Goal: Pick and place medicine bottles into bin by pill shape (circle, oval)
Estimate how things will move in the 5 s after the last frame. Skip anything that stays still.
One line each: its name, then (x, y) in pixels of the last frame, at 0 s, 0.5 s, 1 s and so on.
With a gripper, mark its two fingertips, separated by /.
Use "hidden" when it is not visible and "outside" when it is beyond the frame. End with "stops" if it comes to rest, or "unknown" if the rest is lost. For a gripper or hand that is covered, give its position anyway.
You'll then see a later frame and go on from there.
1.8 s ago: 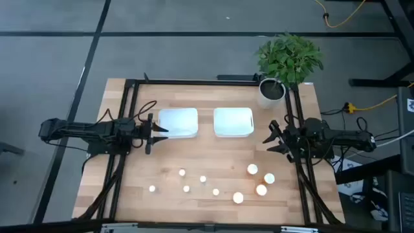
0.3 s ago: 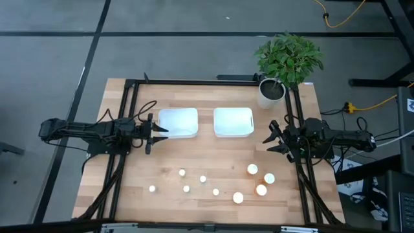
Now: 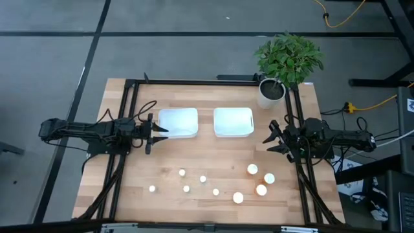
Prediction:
robot's left gripper: (169, 132)/(168, 138) (169, 132)/(168, 138) (169, 132)/(168, 138) (169, 132)/(168, 138) (169, 132)/(168, 138) (169, 132)/(168, 138) (169, 132)/(168, 138) (169, 132)/(168, 138) (169, 134)/(168, 139) (163, 160)/(160, 165) (162, 165)/(160, 171)
robot's right gripper: (267, 149)/(263, 143) (263, 135)/(262, 129) (258, 136)/(259, 131) (271, 152)/(275, 150) (272, 172)/(276, 169) (252, 157)/(256, 154) (254, 172)/(258, 168) (258, 184)/(262, 181) stops

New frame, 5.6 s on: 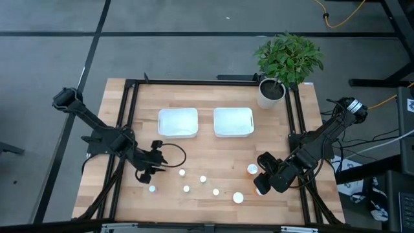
robot's right gripper: (255, 182)/(260, 179) (249, 173)/(254, 167) (247, 175)/(254, 168) (253, 169)/(261, 164) (251, 173)/(260, 167) (250, 174)/(259, 168) (249, 174)/(257, 167) (250, 172)/(258, 166) (249, 170)/(257, 164) (244, 165)/(253, 159) (244, 164)/(251, 159)

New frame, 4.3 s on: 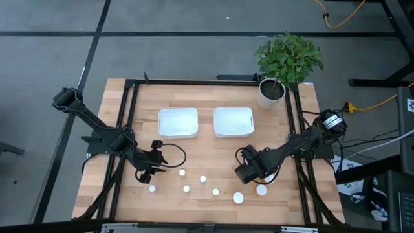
robot's right gripper: (245, 166)/(254, 160) (244, 165)/(252, 159) (235, 156)/(242, 150) (226, 125)/(233, 120) (229, 122)/(236, 117) (232, 121)/(239, 116) (230, 120)/(239, 114) (224, 123)/(234, 117) (244, 168)/(251, 157) (268, 185)/(281, 181) (267, 184)/(280, 181)

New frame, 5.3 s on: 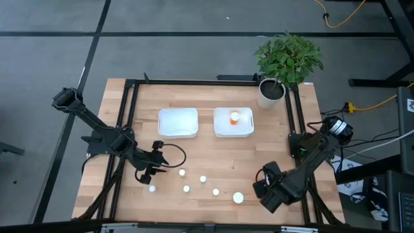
orange pill bottle with white cap: hidden hidden hidden hidden (230, 140) hidden hidden hidden hidden (236, 128) hidden
robot's right gripper: (265, 184)/(277, 180) (265, 180)/(277, 176) (265, 180)/(275, 177) (261, 174)/(270, 170) (236, 146)/(243, 141) (241, 126)/(249, 122) (240, 129)/(247, 124) (240, 129)/(248, 123) (240, 129)/(248, 123) (229, 129)/(237, 124) (226, 133)/(235, 128)

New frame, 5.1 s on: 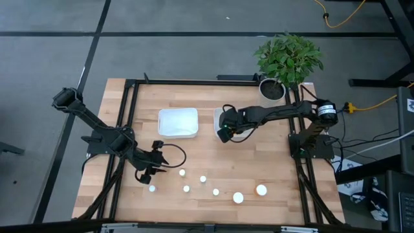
orange pill bottle with white cap: hidden hidden hidden (236, 129) (236, 129) (235, 128) (234, 127) hidden (243, 140) (247, 144) (253, 147)
robot's right gripper: (227, 133)/(235, 128) (227, 132)/(235, 126) (227, 133)/(234, 127) (227, 131)/(235, 125) (228, 131)/(235, 125) (229, 130)/(234, 126) (225, 128)/(231, 124) (233, 124)/(240, 119) (239, 138)/(246, 134) (242, 145)/(249, 141) (251, 150)/(256, 146)

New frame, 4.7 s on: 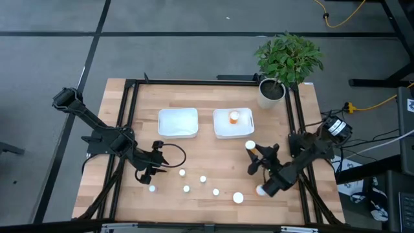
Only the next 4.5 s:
robot's right gripper: (247, 149)/(253, 145) (251, 150)/(255, 145) (252, 148)/(257, 144) (252, 149)/(257, 144) (251, 149)/(258, 142) (255, 145)/(261, 139) (252, 151)/(257, 145) (255, 143)/(261, 134) (248, 128)/(254, 116) (258, 142)/(267, 134)

